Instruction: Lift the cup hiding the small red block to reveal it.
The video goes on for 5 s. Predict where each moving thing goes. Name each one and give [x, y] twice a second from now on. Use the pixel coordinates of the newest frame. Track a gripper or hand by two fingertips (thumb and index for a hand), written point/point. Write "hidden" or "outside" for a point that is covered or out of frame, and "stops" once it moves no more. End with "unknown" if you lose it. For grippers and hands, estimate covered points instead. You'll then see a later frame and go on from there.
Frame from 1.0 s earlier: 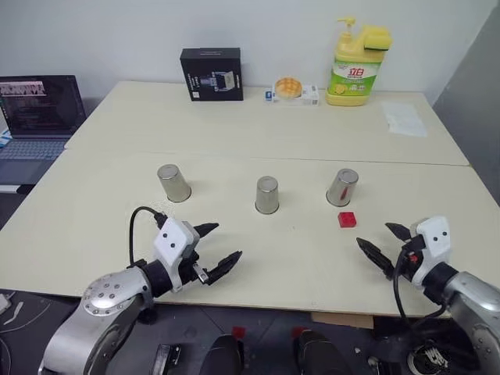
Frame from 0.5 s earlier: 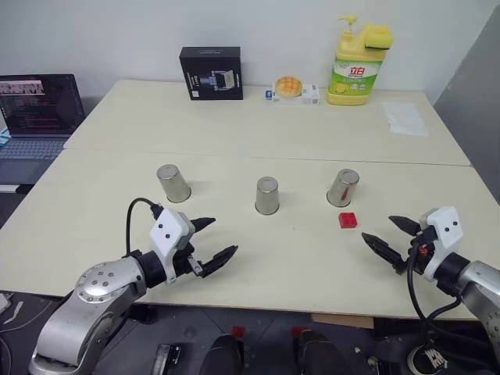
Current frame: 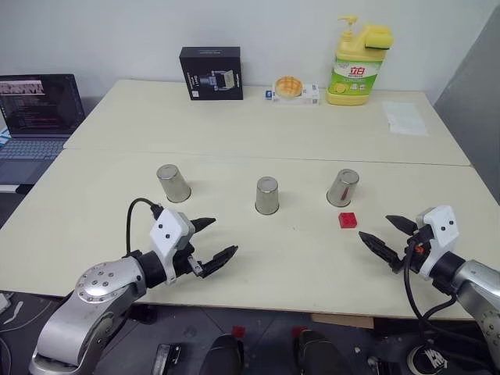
steel cup: [342, 188] [342, 188] [342, 188] [342, 188] [348, 206] [337, 214] [309, 205] [281, 197] [276, 195] [278, 193] [280, 189]
steel cup: [267, 195] [267, 195] [267, 195] [267, 195] [267, 196] [277, 193] [302, 200] [326, 207] [331, 209] stops
left gripper: [216, 219]/[238, 246] [215, 220]/[237, 246] [215, 221]/[237, 248] [215, 220]/[237, 248] [216, 220]/[238, 247] [216, 219]/[238, 246] [210, 218]/[233, 244] [204, 217]/[228, 242] [213, 204]/[239, 222] [240, 188]/[265, 203] [264, 180]/[287, 195]
right gripper: [359, 231]/[385, 216] [359, 232]/[386, 217] [359, 231]/[387, 217] [360, 231]/[387, 217] [359, 232]/[385, 217] [356, 232]/[383, 217] [353, 232]/[379, 216] [349, 233]/[375, 216] [338, 236]/[362, 214] [338, 239]/[362, 215] [345, 243]/[371, 223]
hand on the left: outside outside outside [462, 146]/[473, 160] [345, 182]/[335, 187] [287, 199]/[263, 196] [317, 205]/[286, 196] [347, 211]/[309, 196] outside outside outside
hand on the right: outside outside outside [348, 180]/[334, 177] [352, 197]/[338, 195] [340, 202]/[323, 202] [308, 191]/[288, 190] [276, 180]/[252, 178] outside outside outside

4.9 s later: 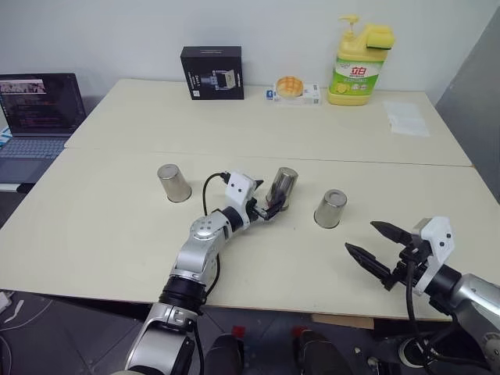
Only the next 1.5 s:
steel cup: [281, 188] [277, 192] [250, 163] [234, 176]
left gripper: [263, 180]/[286, 196] [269, 179]/[291, 192] [241, 151]/[265, 158] [224, 164]/[248, 167]

